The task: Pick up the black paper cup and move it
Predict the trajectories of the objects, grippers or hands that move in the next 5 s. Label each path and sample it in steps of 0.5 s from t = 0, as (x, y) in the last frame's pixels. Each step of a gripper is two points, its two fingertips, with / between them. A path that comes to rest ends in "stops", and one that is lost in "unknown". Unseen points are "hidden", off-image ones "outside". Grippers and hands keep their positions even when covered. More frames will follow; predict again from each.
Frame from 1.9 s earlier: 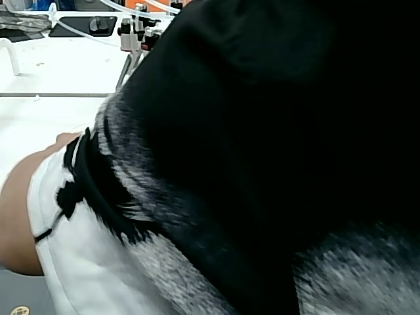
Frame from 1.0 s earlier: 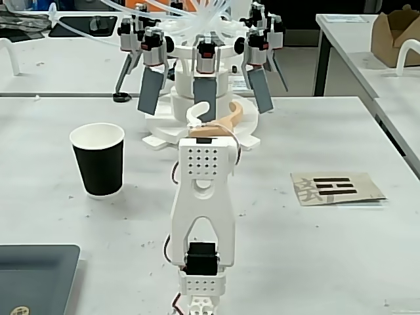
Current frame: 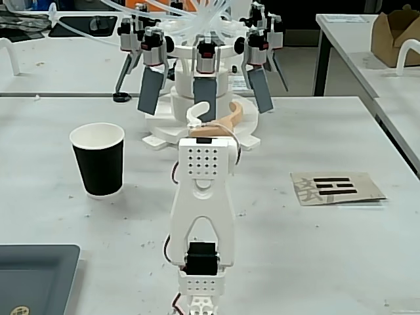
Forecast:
white and tan gripper: (207, 105)/(233, 104) (207, 105)/(233, 104) (207, 105)/(233, 104) (207, 105)/(233, 104) (207, 105)/(233, 104) (207, 105)/(233, 104) (207, 105)/(233, 104) (189, 116)/(227, 111) (160, 134)/(216, 124) (131, 152)/(205, 137) (89, 175)/(179, 140)

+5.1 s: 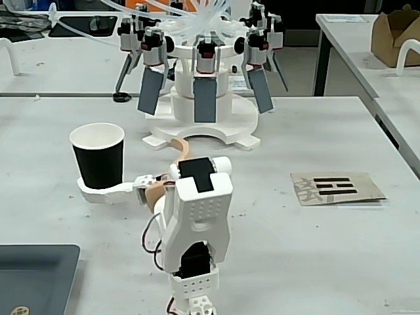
black paper cup: (98, 159) (98, 159) (98, 159) (98, 159) (98, 159) (98, 159) (98, 159) (100, 159) (108, 155) (122, 148) (137, 140)
white and tan gripper: (80, 180)/(173, 140) (66, 167)/(156, 125) (59, 162)/(146, 123) (56, 161)/(140, 126) (44, 161)/(125, 127) (44, 165)/(121, 136) (63, 155)/(119, 140) (72, 149)/(121, 139) (83, 144)/(127, 136) (98, 140)/(143, 130) (113, 135)/(158, 124)

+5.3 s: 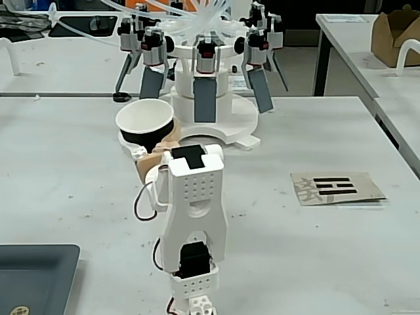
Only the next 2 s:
black paper cup: (146, 136) (170, 134) (200, 139) (206, 135) (210, 132)
white and tan gripper: (122, 133)/(167, 121) (146, 131)/(193, 119) (177, 133)/(224, 125) (183, 126)/(229, 120) (188, 121)/(234, 117)

